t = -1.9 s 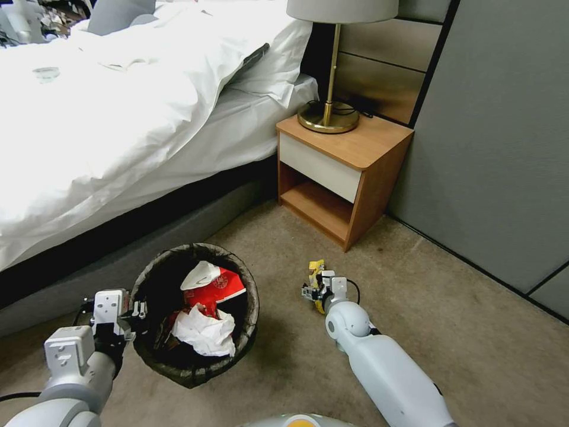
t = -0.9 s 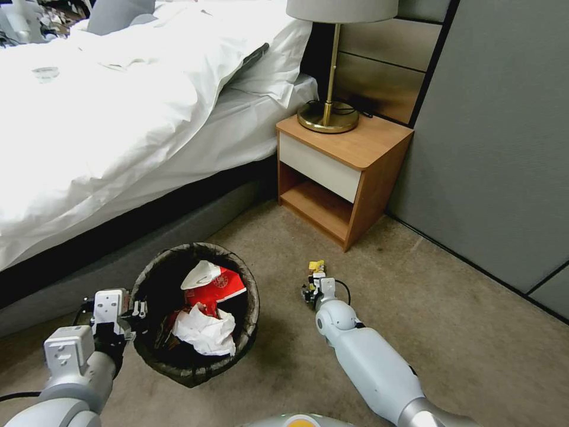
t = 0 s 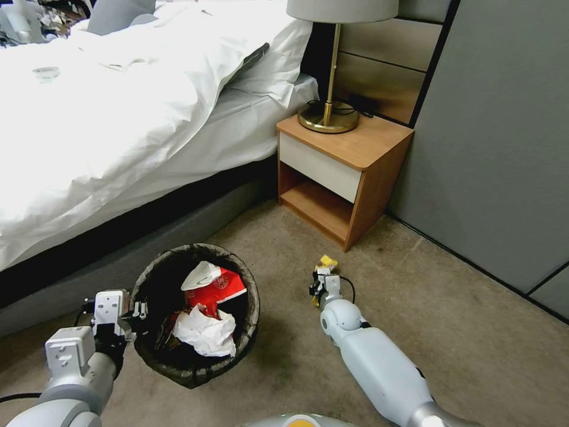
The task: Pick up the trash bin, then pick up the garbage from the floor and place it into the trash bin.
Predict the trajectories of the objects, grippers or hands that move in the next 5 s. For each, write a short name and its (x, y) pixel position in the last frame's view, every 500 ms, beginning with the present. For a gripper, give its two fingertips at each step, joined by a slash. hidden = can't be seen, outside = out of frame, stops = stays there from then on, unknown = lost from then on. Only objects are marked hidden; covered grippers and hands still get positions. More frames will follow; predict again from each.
trash bin with black liner: (196, 315) (197, 317) (198, 319) (198, 319) (198, 317) (198, 316) (199, 315) (201, 315) (200, 307) stops
yellow snack wrapper: (323, 281) (305, 219) (248, 217) (196, 260) (197, 287) (196, 305) (199, 308) (201, 308) (199, 301) stops
robot's left gripper: (142, 288)/(143, 288) (143, 290)/(144, 290) (145, 291)/(146, 291) (146, 290)/(146, 290) (146, 288)/(147, 288) (147, 287)/(147, 287) (147, 287)/(148, 287) (149, 286)/(149, 286) (147, 279)/(147, 279) stops
robot's right gripper: (316, 276)/(316, 276) (296, 217)/(296, 217) (234, 217)/(233, 218) (181, 270)/(180, 270) (186, 292)/(186, 292) (198, 298)/(182, 310) (215, 279)/(176, 306) (255, 239)/(212, 266) (367, 203)/(322, 221) (422, 232)/(372, 238) (428, 249)/(376, 252)

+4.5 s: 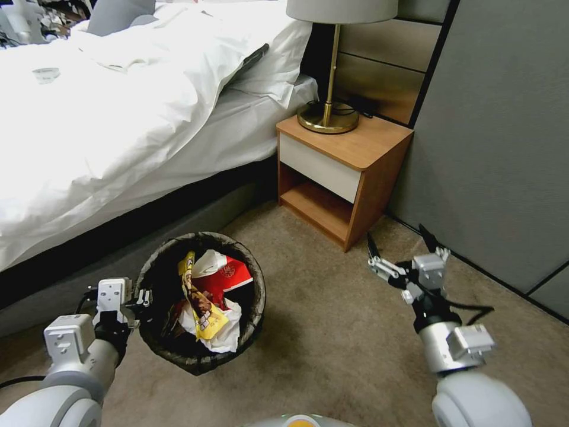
trash bin with black liner: (201, 302) (201, 303) (201, 303) (201, 303) (200, 303) (200, 302) (200, 303) (200, 306) (197, 312) (194, 319) (192, 320)
yellow snack wrapper: (200, 297) (200, 298) (200, 298) (200, 299) (200, 298) (199, 298) (199, 298) (199, 301) (196, 307) (194, 313) (192, 315)
plastic bottle with green label: hidden hidden hidden hidden hidden (287, 298) (316, 299) (334, 301) stops
robot's left gripper: (148, 275)/(148, 275) (147, 276)/(148, 276) (147, 277)/(148, 277) (148, 278)/(148, 278) (148, 277)/(149, 277) (148, 277)/(148, 277) (148, 277)/(149, 277) (148, 280)/(149, 280) (145, 288)/(146, 288) (140, 295)/(141, 294) (138, 294)/(139, 294)
robot's right gripper: (422, 232)/(372, 238) (428, 249)/(376, 252) (426, 251)/(375, 254) (426, 253)/(376, 255) (425, 253)/(375, 255) (423, 254)/(374, 256) (421, 256)/(372, 258) (415, 256)/(369, 260) (394, 266)/(360, 280) (374, 276)/(348, 291) (359, 281)/(336, 298)

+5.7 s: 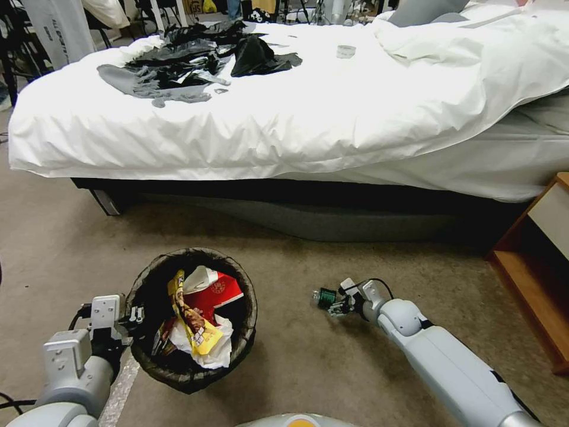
yellow snack wrapper: (192, 314) (192, 314) (192, 315) (193, 316) (194, 317) (195, 318) (195, 318) (196, 318) (196, 318) (194, 320) (188, 325)
plastic bottle with green label: (336, 301) (335, 301) (334, 298) (328, 275) (320, 240) (296, 230) (249, 256) (201, 283) (186, 294) (201, 294) (201, 306)
robot's right gripper: (346, 286)/(324, 303) (345, 289)/(323, 304) (337, 291)/(325, 299) (330, 293)/(326, 296) (333, 246)/(328, 248) (295, 213)/(289, 217) (240, 236)/(233, 243) (200, 285)/(192, 294) (195, 294)/(184, 307) (206, 277)/(174, 313) (223, 269)/(184, 312)

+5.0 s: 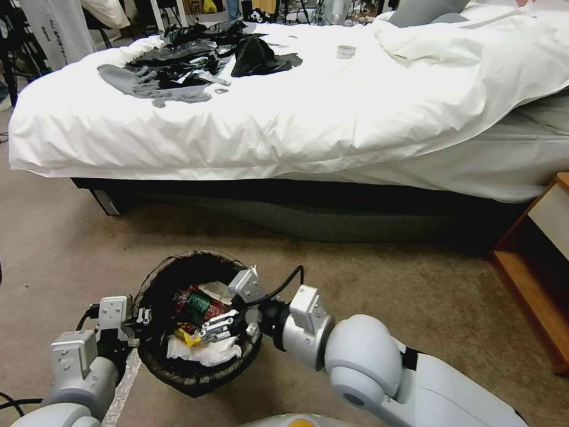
trash bin with black liner: (198, 323) (199, 316) (200, 310) (202, 304) (204, 298) stops
yellow snack wrapper: (188, 325) (187, 315) (186, 306) (186, 298) (188, 292) stops
plastic bottle with green label: (201, 306) (208, 298) (216, 291) (221, 284) (224, 278) stops
robot's left gripper: (147, 295)/(147, 295) (148, 294)/(148, 294) (150, 285)/(151, 285) (150, 274)/(150, 274) stops
robot's right gripper: (223, 269)/(184, 312) (293, 221)/(250, 248) (416, 214)/(366, 219) (423, 237)/(372, 239) (420, 242)/(369, 244) (414, 244)/(365, 246) (412, 243)/(364, 246) (410, 245)/(362, 248) (407, 246)/(359, 249) stops

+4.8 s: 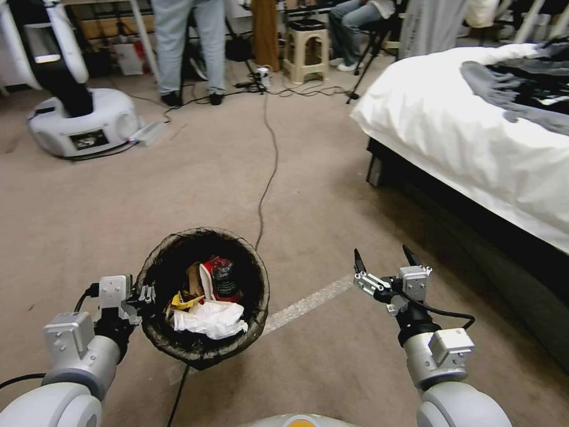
trash bin with black liner: (204, 298) (204, 298) (204, 297) (208, 299) (216, 305) (220, 311) (221, 316) (225, 320) (228, 323) stops
yellow snack wrapper: (188, 291) (189, 291) (189, 292) (193, 294) (202, 300) (207, 307) (208, 314) (213, 320) (216, 323) (218, 322) (219, 319)
plastic bottle with green label: (224, 278) (225, 278) (225, 278) (229, 281) (238, 287) (241, 294) (240, 301) (244, 307) (246, 310) stops
robot's left gripper: (151, 272)/(152, 272) (151, 272)/(152, 272) (152, 272)/(152, 272) (150, 269)/(151, 269) (166, 270)/(167, 270) (171, 284)/(172, 284) (174, 295)/(174, 294) (180, 300)/(181, 299) (185, 306)/(186, 305) (188, 310)/(188, 309) (184, 310)/(195, 307)
robot's right gripper: (404, 247)/(357, 251) (404, 247)/(357, 251) (404, 247)/(357, 251) (404, 247)/(357, 251) (397, 248)/(351, 253) (388, 249)/(344, 255) stops

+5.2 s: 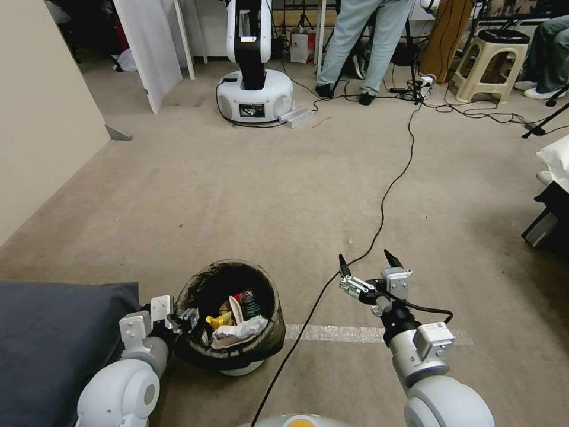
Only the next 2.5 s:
robot's left gripper: (176, 308)/(197, 303) (153, 305)/(193, 296) (129, 265)/(176, 262) (83, 273)/(144, 266) (81, 281)/(143, 273) (84, 281)/(145, 273)
robot's right gripper: (385, 252)/(341, 256) (384, 251)/(340, 256) (391, 252)/(346, 257) (415, 258)/(364, 261) (429, 265)/(376, 267) (429, 266)/(377, 267)

